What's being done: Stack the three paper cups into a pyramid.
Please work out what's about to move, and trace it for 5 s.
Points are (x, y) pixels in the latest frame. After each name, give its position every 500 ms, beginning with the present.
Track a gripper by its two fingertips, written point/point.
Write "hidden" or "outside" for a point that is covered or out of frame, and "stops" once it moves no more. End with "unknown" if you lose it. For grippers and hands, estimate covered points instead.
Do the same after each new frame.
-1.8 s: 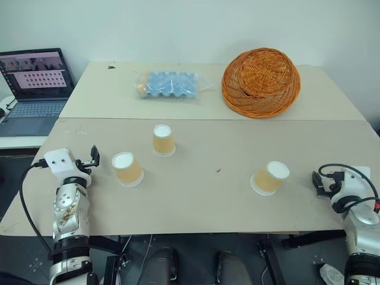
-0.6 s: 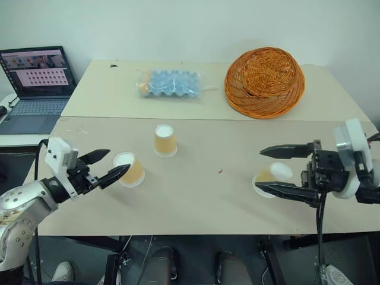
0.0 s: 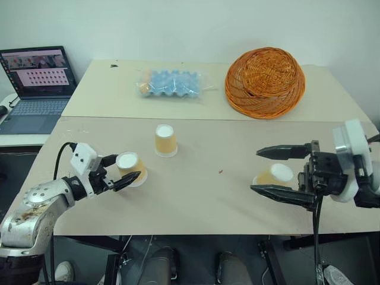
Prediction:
yellow paper cup: (132, 169) (132, 169) (136, 164) (198, 157) (223, 155) (230, 159) (228, 163) stops
yellow paper cup: (166, 141) (166, 141) (167, 141) (180, 136) (182, 135) (181, 135) (180, 136) (180, 136) (182, 135) stops
left gripper: (141, 171)/(123, 155) (145, 167)/(127, 152) (146, 161)/(131, 148) (207, 159)/(196, 140) (233, 159)/(224, 138) (241, 164)/(234, 143) (237, 161)/(230, 138) (222, 147)/(208, 126) (198, 135)/(172, 124) (198, 131)/(173, 122) (197, 128)/(173, 120)
right gripper: (250, 187)/(256, 154) (251, 186)/(258, 154) (249, 183)/(258, 152) (249, 184)/(261, 154) (250, 185)/(264, 156) (251, 185)/(267, 157) (251, 183)/(268, 155) (252, 182)/(267, 154) (250, 183)/(265, 156) stops

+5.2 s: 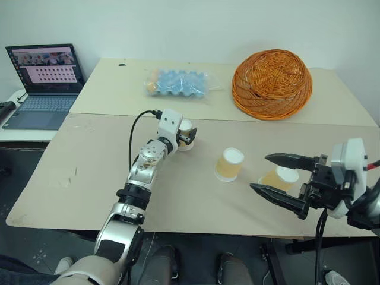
yellow paper cup: (184, 135) (182, 132) (174, 141) (186, 164) (198, 165) (201, 164) (201, 164) stops
left gripper: (197, 127)/(173, 120) (194, 126)/(174, 120) (187, 140)/(171, 126) (199, 166)/(187, 150) (210, 169)/(199, 152) (214, 168)/(202, 151) (213, 169)/(202, 151) (208, 175)/(199, 154) (203, 180)/(196, 157) (185, 179)/(178, 155) (182, 178)/(177, 148)
right gripper: (249, 185)/(265, 157) (252, 183)/(267, 156) (254, 184)/(270, 158) (254, 184)/(271, 159) (256, 184)/(274, 159) (256, 185)/(274, 159) (257, 184)/(275, 159) (257, 184)/(275, 158) (258, 183)/(275, 157) (271, 180)/(291, 158) (291, 178)/(314, 163)

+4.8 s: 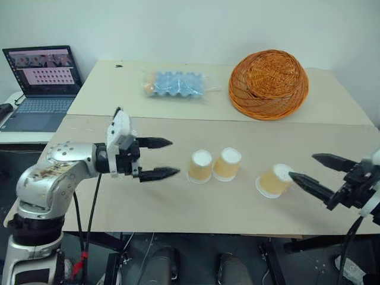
yellow paper cup: (200, 167) (199, 167) (199, 167) (199, 167) (199, 167) (198, 167) (195, 167) (196, 166) (194, 165) stops
yellow paper cup: (275, 181) (275, 180) (274, 180) (273, 177) (274, 175) (271, 158) (238, 145) (220, 154) (221, 152) stops
left gripper: (180, 170)/(173, 143) (185, 188)/(183, 156) (186, 183)/(183, 152) (187, 180)/(183, 149) (188, 178)/(183, 148) (188, 177)/(184, 147) (190, 181)/(184, 150) (189, 182)/(182, 151) stops
right gripper: (289, 173)/(312, 156) (296, 187)/(318, 175) (283, 184)/(304, 174) (273, 177)/(293, 167) (270, 171)/(288, 161) (263, 155)/(281, 141) (232, 148)/(242, 125) (215, 157)/(220, 133) (217, 156)/(220, 132) (220, 157)/(222, 132) (218, 154)/(220, 129)

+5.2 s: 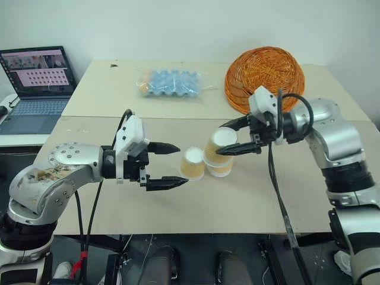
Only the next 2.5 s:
yellow paper cup: (220, 147) (216, 140) (214, 140) (216, 139) (216, 141) (220, 142)
left gripper: (189, 180)/(180, 150) (189, 179)/(181, 150) (189, 179)/(180, 150) (188, 179)/(180, 149) (189, 177)/(180, 147) (186, 170)/(175, 143)
right gripper: (216, 152)/(218, 128) (211, 144)/(215, 121) (212, 154)/(217, 125) (217, 154)/(221, 125) (230, 157)/(232, 132) (284, 161)/(294, 140)

